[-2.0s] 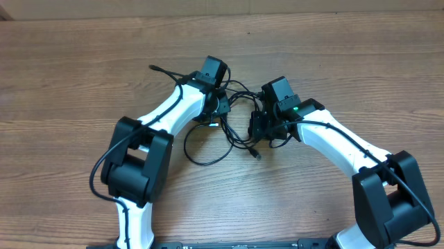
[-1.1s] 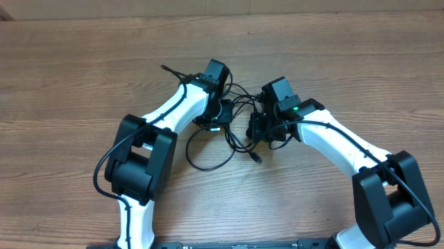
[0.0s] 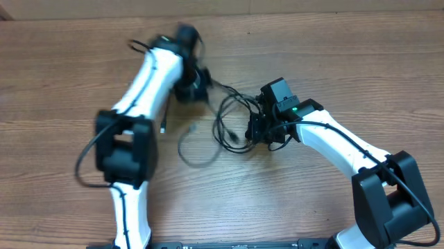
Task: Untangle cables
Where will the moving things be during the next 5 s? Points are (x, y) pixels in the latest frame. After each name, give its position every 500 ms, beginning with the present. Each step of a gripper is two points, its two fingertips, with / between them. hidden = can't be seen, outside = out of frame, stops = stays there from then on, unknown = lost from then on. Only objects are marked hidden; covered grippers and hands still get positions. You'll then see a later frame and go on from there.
black cable with silver plug: (215, 129) (217, 135) (218, 138) (219, 139) (220, 139) (221, 140) (229, 94) (221, 68) (206, 73) (199, 64) (191, 83)
black USB cable: (222, 114) (222, 109) (220, 114) (218, 117) (216, 116) (215, 114) (211, 107) (207, 93) stops
black looped cable: (218, 116) (216, 111) (209, 119) (205, 126) (205, 126) (205, 127) (199, 120) (195, 104) stops
robot's left gripper: (209, 103)/(209, 102) (175, 18)/(175, 18) (161, 84)/(180, 72) (212, 131)/(226, 122) (215, 131)/(223, 124) (224, 130)/(224, 130) (224, 43)/(224, 43) (189, 18)/(189, 17) (205, 29)/(205, 29) (188, 26)/(188, 24) (140, 86)/(166, 64)
robot's right gripper: (249, 136)/(249, 136) (259, 140)/(259, 140) (258, 138)/(259, 138) (258, 139)/(259, 139) (258, 140)/(260, 140) (259, 140)/(260, 140) (253, 146)/(256, 146) (255, 146)/(264, 145) (205, 113)/(229, 100) (220, 99)/(249, 92) (230, 101)/(260, 99)

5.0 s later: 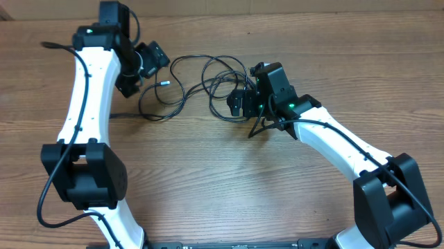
black cable with silver plug: (191, 84) (192, 84) (193, 83) (193, 66) (186, 62) (188, 63) (189, 68) (252, 47) (368, 65) (425, 109) hidden
robot's left gripper: (142, 88)/(167, 65) (169, 86)/(196, 80) (182, 86)/(189, 84) (163, 13)/(163, 13) (155, 7)/(155, 7) (171, 14)/(171, 14) (197, 33)/(197, 33) (177, 31)/(191, 32) (171, 36)/(206, 32) (174, 44)/(208, 38) (166, 41)/(202, 35)
robot's right gripper: (231, 101)/(260, 100) (234, 109)/(264, 108) (236, 112)/(265, 112) (214, 98)/(240, 96) (198, 82)/(220, 68) (201, 34)/(234, 13) (202, 25)/(208, 20) (280, 2)/(280, 2) outside outside outside

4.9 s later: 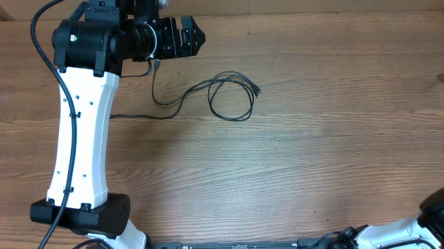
black cable with silver plug: hidden hidden hidden (442, 160) hidden (428, 175) (427, 177) stops
robot's left gripper: (168, 43)/(203, 37) (163, 39)/(199, 33) (162, 39)/(199, 33) (162, 39)/(199, 33) (162, 43)/(199, 37) (162, 46)/(198, 39) (162, 47)/(198, 41) (162, 49)/(198, 42) (161, 52)/(198, 47) (130, 70)/(162, 47) (184, 75)/(210, 47)
robot's right gripper: outside outside outside outside outside outside outside outside (382, 67)/(411, 91) (267, 58)/(296, 63) (291, 57)/(321, 65)

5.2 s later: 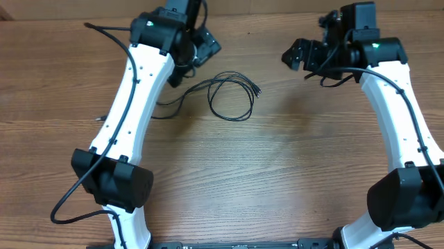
black USB cable: (208, 94) (208, 94) (208, 94) (208, 95) (207, 100) (207, 101) (207, 101) (207, 101) (208, 98) (209, 96) (244, 61)
black looped cable: (194, 102) (194, 102) (194, 102) (194, 104) (193, 109) (193, 111) (193, 111) (193, 111) (195, 112) (197, 114) (216, 79)
robot's left gripper: (180, 74)/(208, 49) (90, 89)/(114, 53) (87, 92)/(110, 56) (86, 92)/(109, 56) (85, 94)/(108, 58) (96, 93)/(120, 58) (106, 94)/(132, 61) (98, 94)/(126, 61) (98, 94)/(125, 61) (98, 94)/(125, 61) (126, 64)/(157, 40)
robot's right gripper: (280, 61)/(307, 65) (218, 116)/(231, 106) (218, 117)/(226, 108) (221, 116)/(221, 116) (228, 78)/(228, 78) (270, 44)/(274, 42) (224, 71)/(238, 67) (183, 110)/(192, 97) (177, 109)/(184, 95) (184, 85)/(184, 85) outside

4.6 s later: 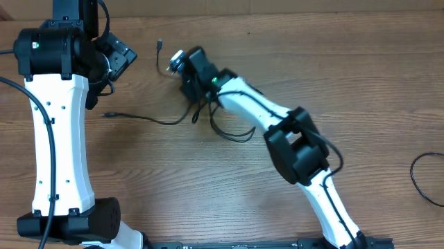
black USB cable: (210, 95) (252, 52) (263, 83) (253, 163) (234, 130) (222, 112) (221, 111) (223, 90) (239, 71) (306, 65) (373, 58)
black looped cable: (197, 114) (221, 70) (230, 94) (230, 163) (219, 142) (211, 128) (210, 127) (203, 112) (200, 100) (209, 101) (218, 102)
robot's left gripper: (100, 92)/(127, 59) (137, 62)/(170, 41) (214, 57)/(248, 54) (258, 81)/(283, 86) (205, 48)/(208, 47) (180, 41)/(183, 40) (180, 44)/(184, 42) (159, 60)/(184, 43) (172, 88)/(198, 70) (185, 94)/(216, 82) (181, 93)/(213, 81)
robot's right gripper: (194, 77)/(194, 77) outside outside outside (287, 43)/(295, 42) (226, 106)/(240, 101) (218, 109)/(231, 101) (219, 119)/(219, 119) (221, 30)/(221, 30) outside outside

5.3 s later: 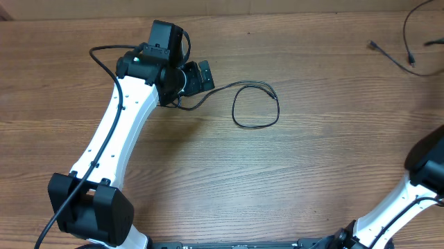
black USB cable: (413, 54) (412, 70) (412, 74) stops
black looped cable: (223, 102) (223, 102) (223, 102) (223, 102) (223, 102) (223, 102) (224, 103) (228, 108) (237, 124) (295, 83) (336, 59)
robot's left gripper: (181, 93)/(213, 81) (181, 93)/(213, 81) (181, 93)/(213, 81) (181, 93)/(213, 81) (175, 88)/(207, 75) (77, 104)/(97, 72) (75, 116)/(94, 83) (76, 119)/(95, 86) stops
robot's right gripper: outside outside outside (358, 49)/(388, 61) (256, 57)/(285, 66) (201, 86)/(232, 92) (200, 101)/(229, 104) (222, 107)/(251, 105) (237, 122)/(238, 122) (312, 65)/(312, 65) (351, 30)/(351, 30)

